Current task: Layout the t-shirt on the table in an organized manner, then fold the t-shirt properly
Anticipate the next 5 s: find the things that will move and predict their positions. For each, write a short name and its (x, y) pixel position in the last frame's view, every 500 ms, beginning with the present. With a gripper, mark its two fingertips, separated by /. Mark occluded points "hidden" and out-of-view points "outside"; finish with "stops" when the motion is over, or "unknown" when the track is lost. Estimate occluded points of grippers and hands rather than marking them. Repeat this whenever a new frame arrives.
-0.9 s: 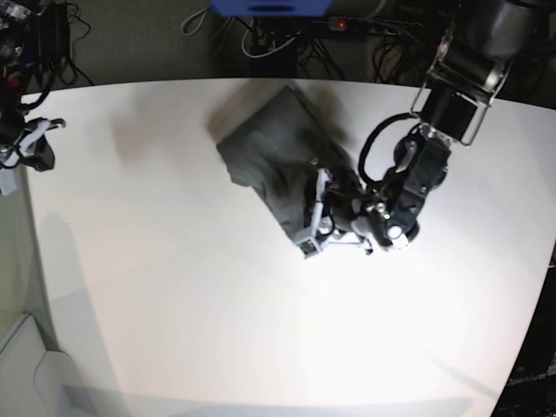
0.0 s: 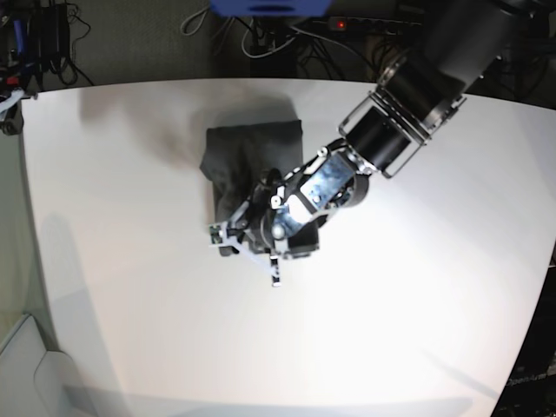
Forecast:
dark grey t-shirt: (258, 186) (254, 184) (255, 187) (256, 191) (254, 208) stops
robot's left gripper: (258, 221)/(258, 217) (249, 225)/(249, 222) (250, 229)/(250, 225) (256, 282)/(252, 244) (306, 306)/(289, 270) (479, 275)/(449, 254) (538, 171)/(538, 171) (538, 169)/(537, 169) (541, 171)/(541, 171) (515, 98)/(515, 98) (453, 37)/(453, 37)
robot's right gripper: (23, 129)/(22, 129) (24, 130)/(23, 130) (24, 130)/(23, 130) (36, 130)/(34, 130) (89, 153)/(88, 154) (178, 205)/(177, 206) (281, 190)/(280, 190) (279, 164)/(278, 164) (278, 177)/(277, 178) (232, 92)/(231, 93) (195, 14)/(194, 15)

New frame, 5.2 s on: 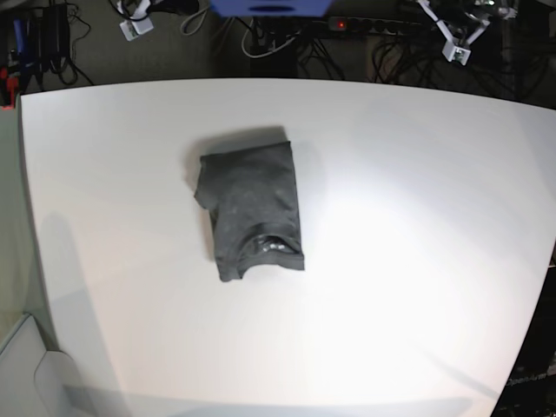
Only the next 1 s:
robot's left gripper: (424, 23)/(424, 23) (371, 37)/(371, 37) (384, 22)/(384, 22)
robot's right gripper: (198, 8)/(197, 8) (215, 34)/(214, 34) (155, 33)/(153, 33)

